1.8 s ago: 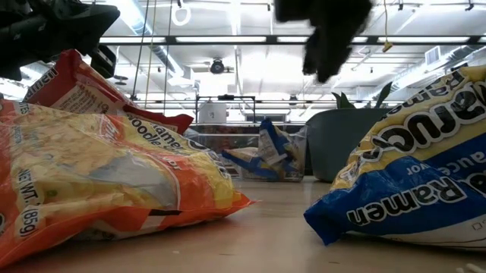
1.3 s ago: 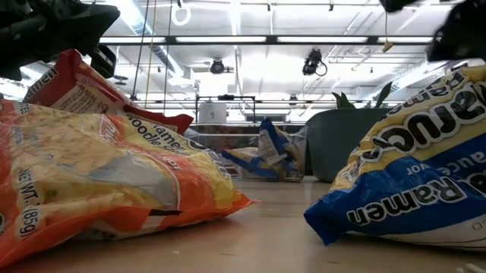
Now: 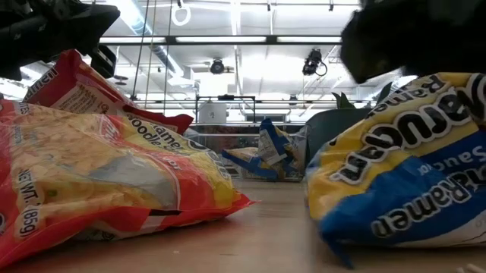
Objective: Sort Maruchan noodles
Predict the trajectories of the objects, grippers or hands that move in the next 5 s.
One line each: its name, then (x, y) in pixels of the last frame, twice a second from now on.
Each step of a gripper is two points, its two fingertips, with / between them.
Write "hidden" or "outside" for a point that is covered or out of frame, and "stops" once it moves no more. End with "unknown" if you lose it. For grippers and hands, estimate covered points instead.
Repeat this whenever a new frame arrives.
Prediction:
blue and yellow ramen packet: (416, 167) (402, 168) (399, 168) (399, 169) (399, 171) (391, 167) (370, 156) (317, 132) (232, 99) (223, 108) (219, 128)
robot's right gripper: outside (344, 136)/(343, 136) (360, 98)/(351, 107) (387, 136)/(368, 144) (400, 143)/(374, 152) (378, 149)/(355, 153) (364, 127)/(363, 128) (298, 77)/(298, 77) (235, 35)/(235, 35) (223, 42)/(223, 42) (230, 107)/(230, 107)

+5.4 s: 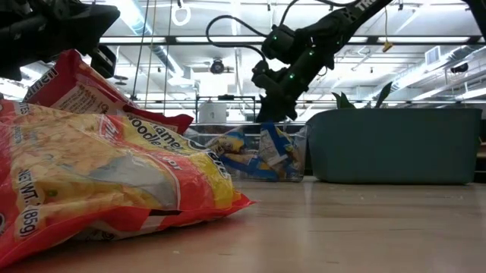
robot's left gripper: (120, 13)/(117, 10) (120, 13)/(117, 10) (120, 13)/(117, 10) (127, 14)/(125, 11) (140, 50)/(140, 49) (151, 64)/(151, 64) (128, 74)/(126, 58) (118, 69)/(114, 62) (116, 105)/(105, 105) (125, 120)/(118, 121) (147, 109)/(147, 109)
robot's right gripper: (251, 129)/(252, 129) (268, 94)/(269, 95) (288, 70)/(289, 71) (320, 61)/(320, 62) (333, 61)/(333, 62) (341, 42)/(341, 43) (345, 38)/(345, 38) (353, 16)/(353, 16) (349, 24)/(349, 24) (347, 27)/(347, 27) (347, 28)/(347, 28)

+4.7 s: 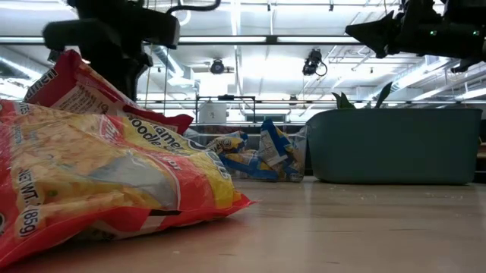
dark red ramen packet: hidden (191, 112) (255, 70) (283, 57) (290, 53) (320, 56) (352, 82) (357, 112) hidden hidden hidden
robot's left gripper: (131, 121)/(128, 121) (176, 78)/(176, 77) (253, 41)/(252, 41) (282, 34)/(282, 34) (282, 35)/(282, 35) (304, 30)/(304, 30) (345, 80)/(345, 80) (354, 79)/(353, 71) (349, 51)/(346, 39) (231, 95)/(224, 87) (180, 106)/(176, 97)
robot's right gripper: (347, 28)/(347, 28) (346, 30)/(346, 30) (341, 70)/(341, 71) (353, 53)/(353, 54) (363, 42)/(363, 42) (367, 50)/(367, 51) (368, 23)/(368, 23) (368, 45)/(368, 45) (359, 28)/(359, 29) (366, 12)/(366, 13) (362, 30)/(362, 30)

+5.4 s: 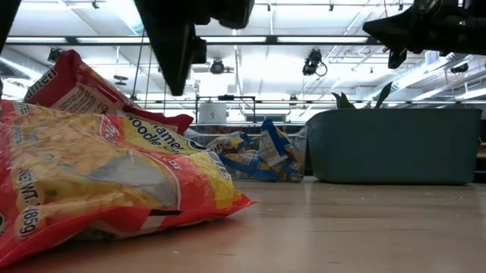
dark red ramen packet: (93, 112) (93, 112) (90, 113) (95, 116) (200, 114) (324, 91) (335, 72) (332, 90) (337, 124) stops
robot's left gripper: (178, 96)/(173, 85) (185, 104)/(181, 97) (182, 128)/(178, 124) (167, 133)/(163, 132) (245, 74)/(245, 74) (334, 33)/(335, 33) (330, 35)/(330, 35) (333, 52)/(333, 52) (348, 98)/(348, 98) (368, 83)/(368, 81) (306, 66)/(305, 59)
robot's right gripper: (364, 25)/(364, 26) (365, 23)/(364, 24) (365, 25)/(364, 26) (364, 26)/(364, 27) (364, 27)/(363, 28) (376, 22)/(375, 23) (372, 22)/(371, 23) (377, 0)/(376, 1) (379, 2)/(378, 3) (382, 6)/(381, 7) (389, 12)/(387, 14)

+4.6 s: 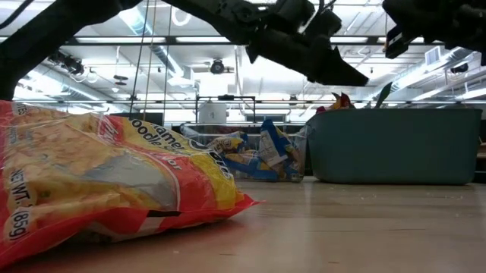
orange and yellow ramen packet: (99, 176) (99, 176) (99, 176) (99, 176) (99, 176) (99, 176) (99, 177) (105, 171) (139, 126) (175, 70) (167, 89)
robot's left gripper: (364, 81)/(365, 79) (291, 65)/(289, 56) (190, 72)/(186, 59) (124, 132)/(118, 128) (108, 110)/(100, 90) outside outside outside (121, 57)/(121, 57) (168, 34)/(168, 34) (175, 52)/(175, 52)
robot's right gripper: (385, 3)/(384, 4) (389, 13)/(387, 14) (376, 17)/(375, 18) (372, 14)/(371, 15) (366, 23)/(365, 24) (365, 18)/(365, 20) (365, 20)/(364, 21) (365, 19)/(364, 21) (365, 19)/(364, 20) (369, 11)/(368, 12) (368, 11)/(367, 12)

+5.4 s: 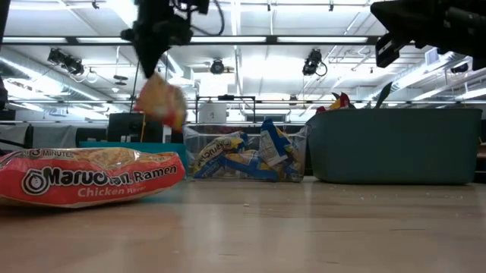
orange and yellow ramen packet: (161, 104) (154, 122) (146, 140) (141, 154) stops
orange and yellow ramen packet: (84, 177) (84, 177) (84, 177) (84, 177) (84, 177) (84, 177) (84, 176) (84, 174) (90, 163) (103, 125) (112, 93)
robot's left gripper: (149, 80)/(149, 80) (148, 114)/(149, 114) (128, 135)/(128, 136) (145, 88)/(148, 84) (146, 57)/(149, 41) (179, 105)/(178, 90) (169, 167)/(157, 159) (167, 177)/(163, 173) (163, 154)/(163, 153) (141, 87)/(141, 86) (155, 75)/(155, 75)
robot's right gripper: (374, 5)/(373, 7) outside (376, 0)/(375, 1) (376, 1)/(374, 2) outside outside (369, 2)/(368, 3) stops

